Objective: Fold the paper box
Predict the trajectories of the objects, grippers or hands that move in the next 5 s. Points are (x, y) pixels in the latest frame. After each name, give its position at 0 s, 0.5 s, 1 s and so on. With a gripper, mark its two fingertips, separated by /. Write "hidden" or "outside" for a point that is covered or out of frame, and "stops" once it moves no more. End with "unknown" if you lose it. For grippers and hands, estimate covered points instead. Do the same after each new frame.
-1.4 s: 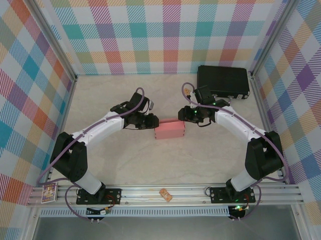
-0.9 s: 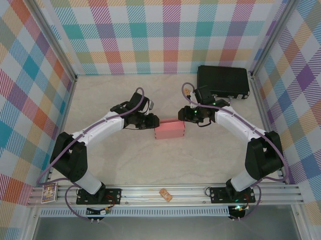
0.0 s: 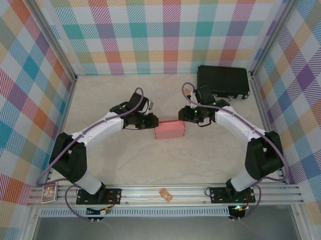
robot's left gripper: (154, 125)/(157, 124) (153, 126)/(156, 126) (153, 127)/(155, 127) (152, 129)/(155, 129) (150, 123)/(157, 122) (149, 121)/(157, 120) (150, 122)/(156, 121) (150, 123)/(156, 122) (150, 126)/(156, 125) (152, 127)/(156, 126) (152, 133)/(155, 133)
robot's right gripper: (179, 118)/(184, 118) (180, 118)/(183, 119) (181, 120)/(184, 120) (181, 122)/(184, 122) (181, 122)/(184, 122) (181, 122)/(184, 123) (180, 123)/(185, 123) (180, 121)/(186, 122) (180, 124)/(185, 125) (180, 126)/(184, 126) (179, 133)/(183, 133)

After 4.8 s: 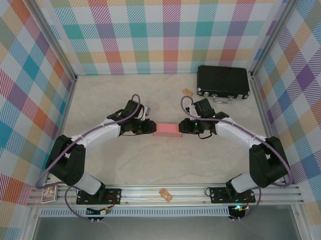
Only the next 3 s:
robot's left gripper: (152, 130)/(156, 129) (148, 144)/(153, 144) (139, 136)/(147, 135) (106, 115)/(121, 116) (97, 118)/(114, 117) (103, 120)/(120, 119) (102, 119)/(118, 117)
robot's right gripper: (179, 130)/(183, 130) (182, 142)/(186, 142) (192, 135)/(198, 135) (216, 119)/(226, 122) (218, 117)/(229, 119) (215, 115)/(226, 115) (213, 116)/(229, 116)

